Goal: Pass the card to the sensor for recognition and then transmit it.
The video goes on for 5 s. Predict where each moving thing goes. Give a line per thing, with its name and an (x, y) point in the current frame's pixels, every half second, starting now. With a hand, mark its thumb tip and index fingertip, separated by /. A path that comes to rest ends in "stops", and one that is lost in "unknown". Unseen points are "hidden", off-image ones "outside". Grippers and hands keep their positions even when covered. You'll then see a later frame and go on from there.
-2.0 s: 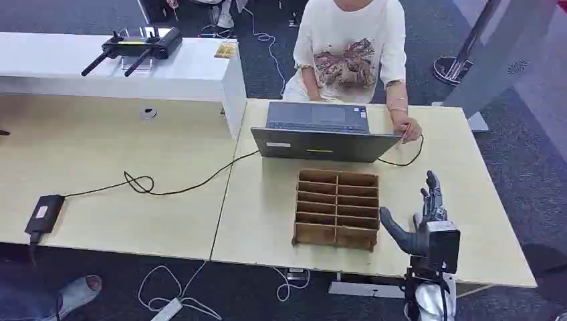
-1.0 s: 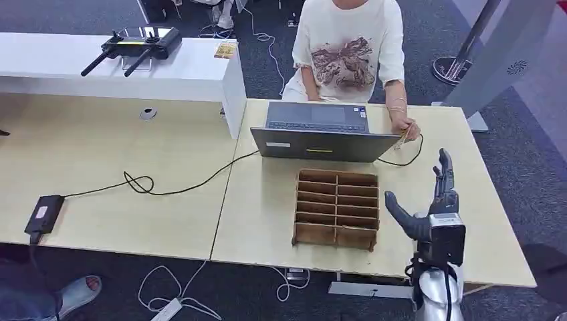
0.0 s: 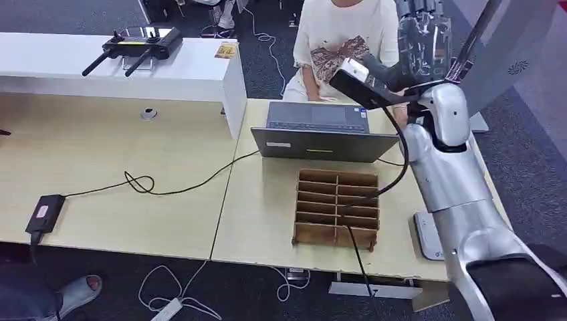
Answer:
yellow card: hidden (379, 34) hidden hidden hidden (392, 32) (369, 41) (366, 40) (375, 54) (412, 97) (436, 118)
robot hand: (365, 59)/(400, 0) (369, 50)/(391, 0) (377, 50)/(393, 0) (386, 54)/(400, 2) (391, 44)/(399, 8) (397, 33)/(398, 15) (383, 33)/(392, 19) (382, 31)/(393, 21) (393, 47)/(404, 38) (431, 93)/(440, 86) (456, 116)/(464, 109)
human hand on the right: (399, 121)/(404, 129) (383, 50)/(389, 51) (372, 33)/(380, 39) (383, 47)/(391, 52) (390, 81)/(400, 85) (397, 114)/(408, 118) (400, 128)/(412, 131) stops

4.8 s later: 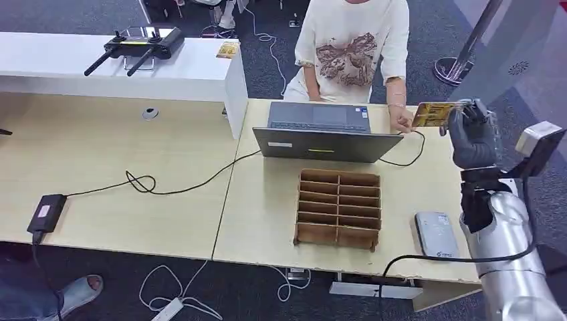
yellow card: (434, 114) (440, 124) (446, 135) (456, 148) (459, 164) (462, 176) (462, 186) (459, 196) (456, 207) (452, 218) (448, 224)
robot hand: (455, 112)/(462, 106) (459, 122)/(467, 115) (465, 132)/(473, 125) (475, 145)/(483, 138) (477, 160)/(483, 152) (481, 171)/(487, 163) (481, 180)/(486, 172) (477, 190)/(481, 183) (472, 202)/(477, 194) (468, 213)/(473, 205) (463, 220)/(469, 212)

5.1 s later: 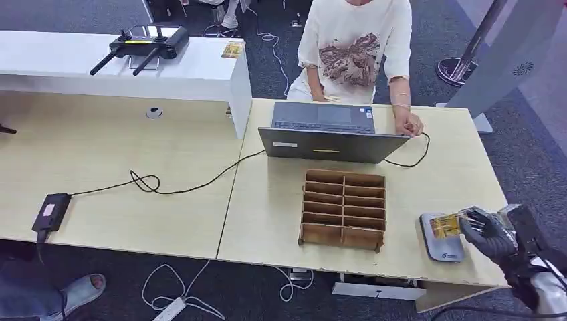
yellow card: (447, 225) (453, 229) (453, 233) (449, 236) (447, 234) (444, 235) (444, 232) (448, 221) (454, 209) (460, 196) (473, 150)
robot hand: (462, 221)/(469, 213) (468, 224)/(475, 217) (469, 228)/(474, 220) (463, 230)/(468, 222) (459, 227)/(465, 219) (456, 227)/(462, 219) (457, 225)/(463, 217) (464, 215)/(468, 207) (472, 204)/(473, 196) (480, 192)/(478, 184) (495, 150)/(493, 142)

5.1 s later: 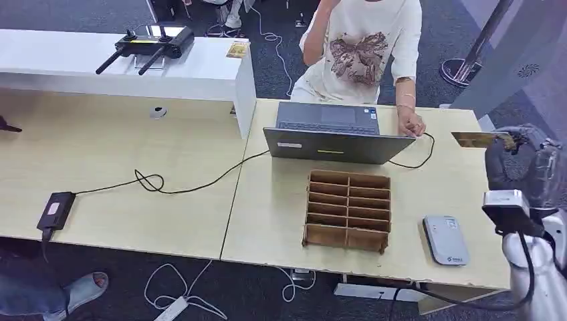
yellow card: (477, 139) (439, 113) (442, 65) (424, 70) (409, 74) hidden hidden hidden (414, 116) (423, 121) (426, 125)
robot hand: (498, 140)/(496, 132) (449, 115)/(445, 106) (447, 64)/(448, 53) (428, 70)/(428, 57) (410, 75)/(409, 61) (397, 78)/(397, 64) (388, 83)/(388, 62) (382, 101)/(385, 45) (386, 83)/(408, 15) (438, 130)/(455, 90) (439, 190)/(460, 156)
human hand on the left: outside (349, 0)/(353, 0) (330, 83)/(326, 89) (334, 90)/(330, 96) (337, 96)/(333, 102) (337, 96)/(333, 102) (338, 96)/(333, 102) (338, 97)/(333, 103) (338, 98)/(330, 105) (337, 101)/(329, 109) (337, 103)/(330, 111)
human hand on the right: (407, 130)/(416, 136) (408, 130)/(417, 136) (408, 130)/(417, 136) (403, 116)/(413, 122) (397, 104)/(407, 112) (385, 104)/(392, 114) (381, 105)/(388, 116) (388, 98)/(396, 106) (411, 119)/(419, 128) (418, 121)/(425, 129) (421, 124)/(428, 132)

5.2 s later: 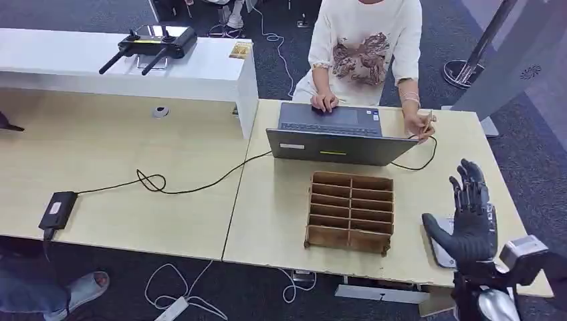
robot hand: (426, 217)/(452, 179) (375, 230)/(415, 180) (363, 230)/(407, 182) (367, 234)/(406, 187) (372, 239)/(405, 192) (375, 242)/(401, 195) (367, 238)/(385, 188) (369, 239)/(387, 192) (372, 241)/(389, 195) stops
human hand on the right: (422, 125)/(428, 133) (419, 126)/(424, 134) (415, 128)/(421, 137) stops

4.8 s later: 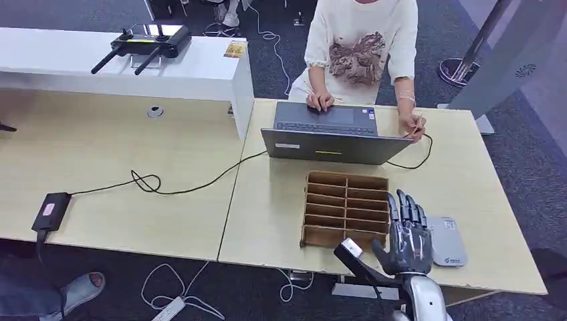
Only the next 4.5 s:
tan printed card: (365, 233) (365, 233) (366, 230) (363, 226) (360, 222) stops
robot hand: (376, 242)/(390, 195) (374, 237)/(386, 201) (374, 235)/(385, 207) (376, 229)/(382, 214) (379, 228)/(380, 218) (377, 230)/(379, 215) (375, 231)/(386, 201) (363, 229)/(372, 206) (357, 229)/(365, 204) (354, 229)/(360, 202)

